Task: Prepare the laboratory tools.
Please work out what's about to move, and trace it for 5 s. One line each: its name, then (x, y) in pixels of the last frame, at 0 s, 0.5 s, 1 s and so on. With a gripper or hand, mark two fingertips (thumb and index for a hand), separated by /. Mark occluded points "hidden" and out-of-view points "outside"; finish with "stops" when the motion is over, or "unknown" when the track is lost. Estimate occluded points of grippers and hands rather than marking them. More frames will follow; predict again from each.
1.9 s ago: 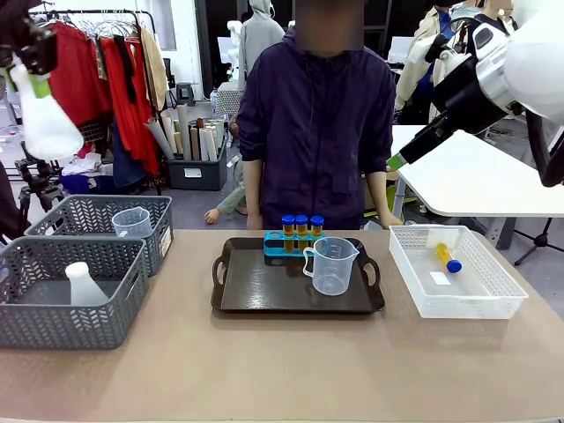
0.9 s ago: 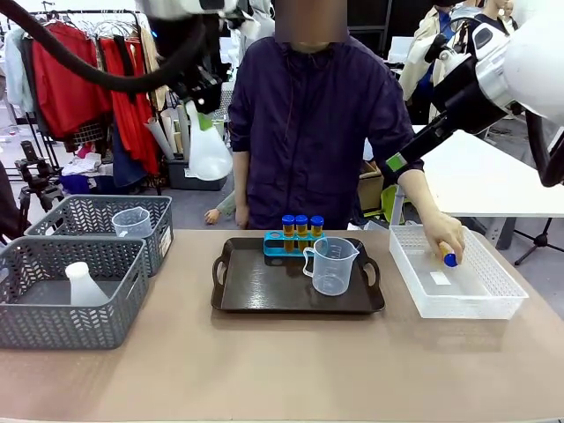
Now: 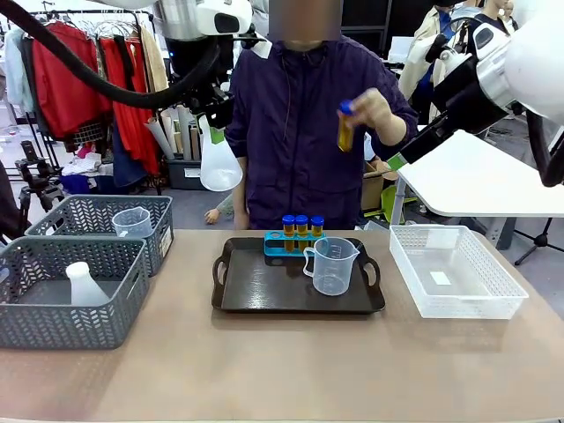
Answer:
white translucent conical flask: (219, 156) (247, 191) (267, 229) (271, 252) (269, 262) (268, 266) stops
blue-capped test tube with amber liquid: (346, 126) (306, 55) (306, 11) (306, 9) (306, 11) (302, 44) (300, 63) hidden (275, 231) stops
hand on the right: (346, 121)/(347, 107) (309, 44)/(297, 41) (314, 8)/(303, 0) (314, 4)/(303, 0) (315, 6)/(303, 0) (309, 34)/(296, 29) (295, 77)/(285, 71) (277, 140)/(271, 130) (279, 190)/(272, 185) (299, 209)/(295, 209) (332, 208)/(334, 212)
robot's left gripper: (217, 141)/(206, 132) (245, 176)/(235, 168) (267, 216)/(259, 208) (272, 239)/(265, 231) (270, 250)/(263, 242) (270, 256)/(263, 247) (271, 254)/(260, 241) (272, 234)/(256, 215) (271, 223)/(252, 205) (273, 226)/(255, 207) (267, 200)/(251, 186)

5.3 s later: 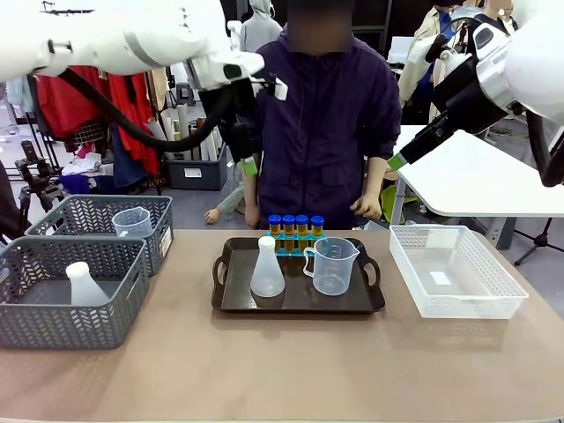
hand on the right: (352, 208)/(357, 214) (361, 226)/(366, 233) (358, 224)/(362, 232) outside outside outside outside outside outside outside outside
robot's left gripper: (252, 176)/(241, 163) (234, 144)/(231, 132) (219, 135)/(218, 123) (220, 151)/(218, 137) stops

